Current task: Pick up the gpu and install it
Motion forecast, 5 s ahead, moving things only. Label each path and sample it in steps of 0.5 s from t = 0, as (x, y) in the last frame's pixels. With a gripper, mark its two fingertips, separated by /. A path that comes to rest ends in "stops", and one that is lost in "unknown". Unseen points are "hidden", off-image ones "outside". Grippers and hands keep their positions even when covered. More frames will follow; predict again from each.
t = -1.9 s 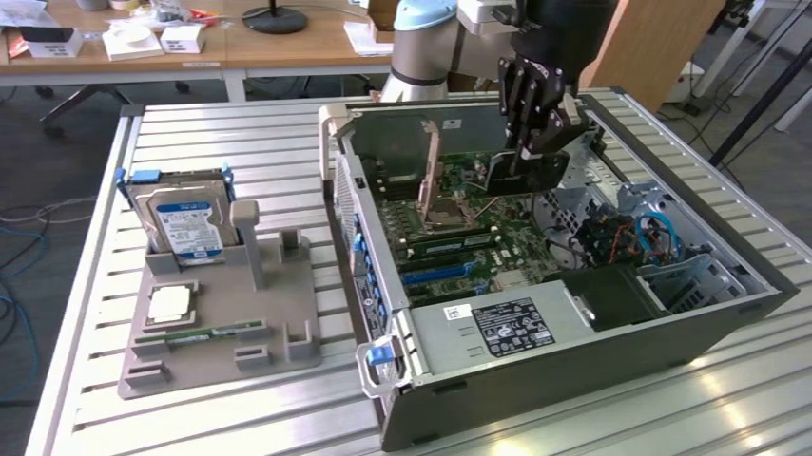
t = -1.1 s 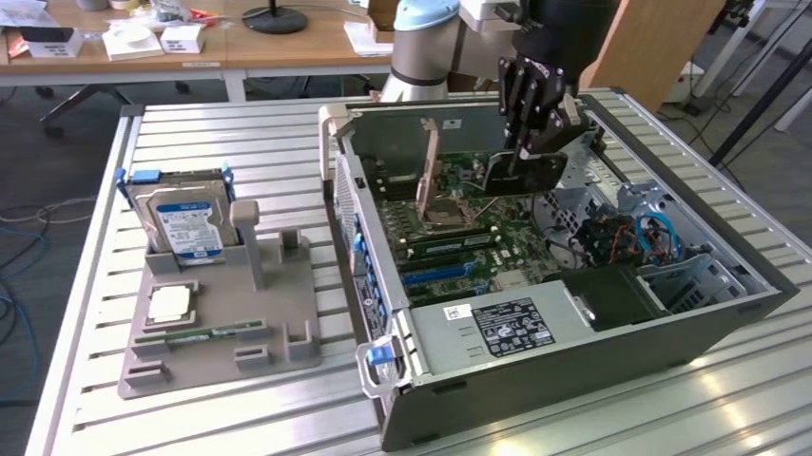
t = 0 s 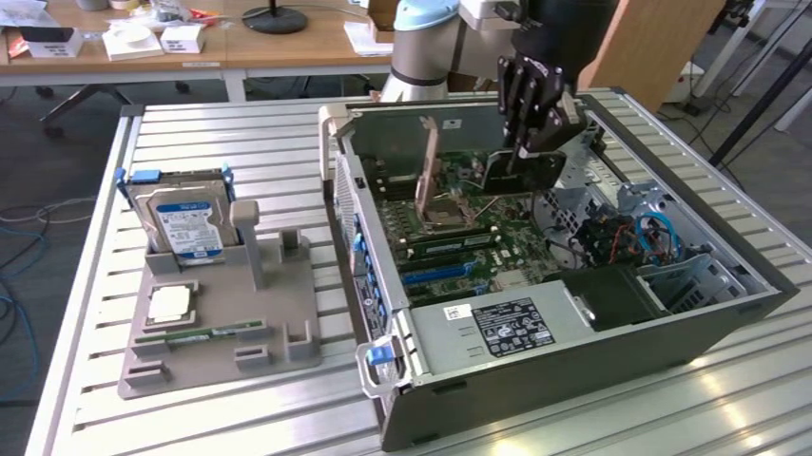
graphics card with metal bracket: (491, 168) (489, 168) (488, 167) (486, 170) (483, 173) (481, 176) (480, 179) (479, 182) (478, 185) (477, 187) (476, 192)
gripper: (506, 162)/(512, 171) (504, 159)/(510, 168) (503, 159)/(509, 168) (502, 161)/(507, 171) (499, 165)/(505, 174) (497, 167)/(502, 176) (495, 169)/(500, 178) (494, 170)/(500, 180) (494, 172)/(499, 181) (492, 177)/(497, 187) (490, 183)/(495, 193)

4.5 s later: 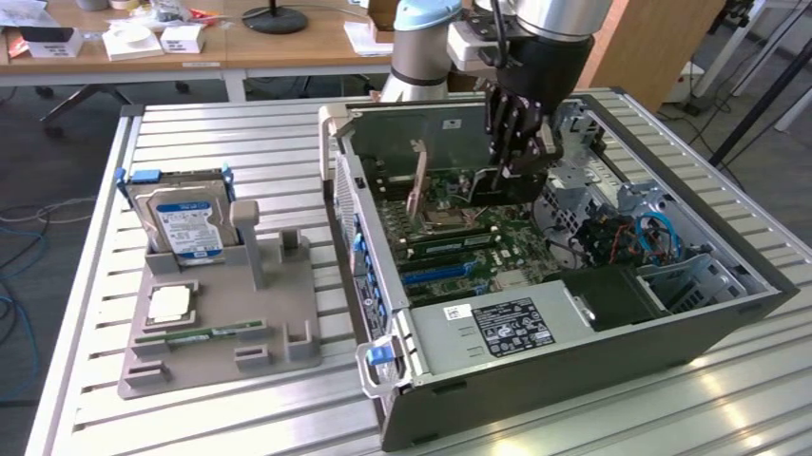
graphics card with metal bracket: (477, 187) (476, 192) (475, 196) (474, 200) (473, 205) (471, 209) (471, 212) (473, 215) stops
gripper: (492, 177)/(497, 187) (490, 183)/(495, 193) (488, 189)/(493, 198) (487, 192)/(492, 202) (486, 195)/(491, 205) (484, 200)/(489, 210) (484, 202)/(489, 211) (485, 205)/(490, 215) stops

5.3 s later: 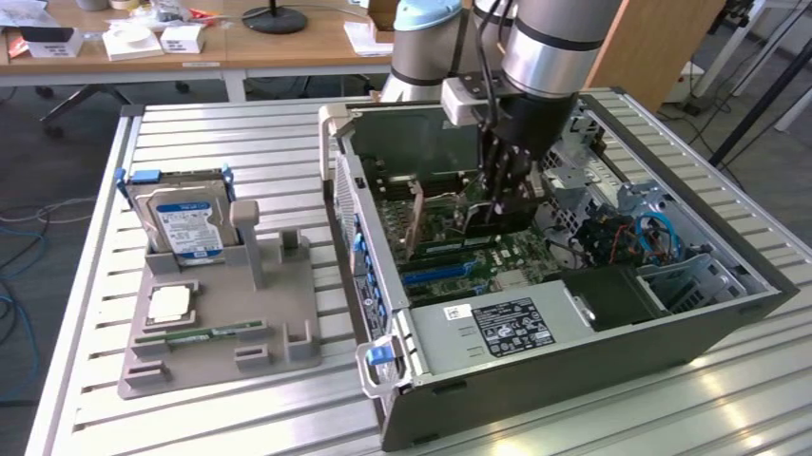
graphics card with metal bracket: (472, 222) (471, 226) (470, 229) (467, 229) (463, 230) (461, 232) (459, 234) (458, 235) stops
gripper: (485, 210)/(490, 220) (483, 214)/(488, 224) (483, 217)/(487, 226) (480, 217)/(485, 227) (475, 218)/(479, 228) (474, 220)/(478, 230) (472, 225)/(476, 234) (471, 228)/(475, 237) stops

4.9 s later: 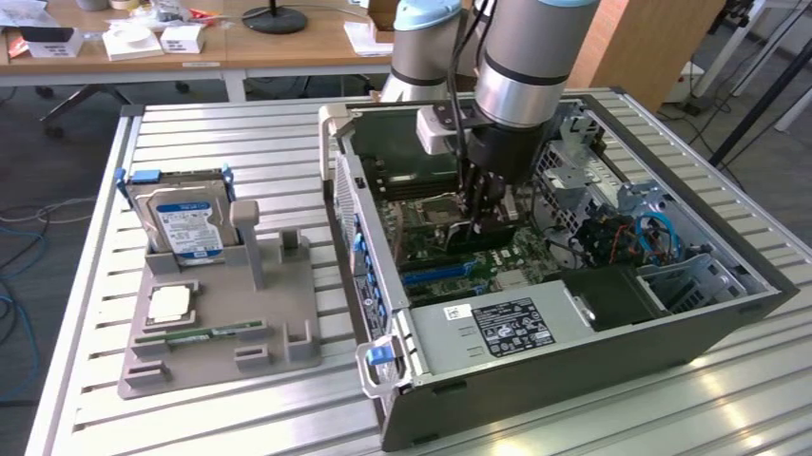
gripper: (466, 228)/(470, 238) (465, 230)/(470, 240) (465, 230)/(469, 240) (464, 233)/(469, 242) (464, 233)/(468, 243) (462, 234)/(467, 244) (460, 235)/(464, 245) (459, 235)/(463, 245) stops

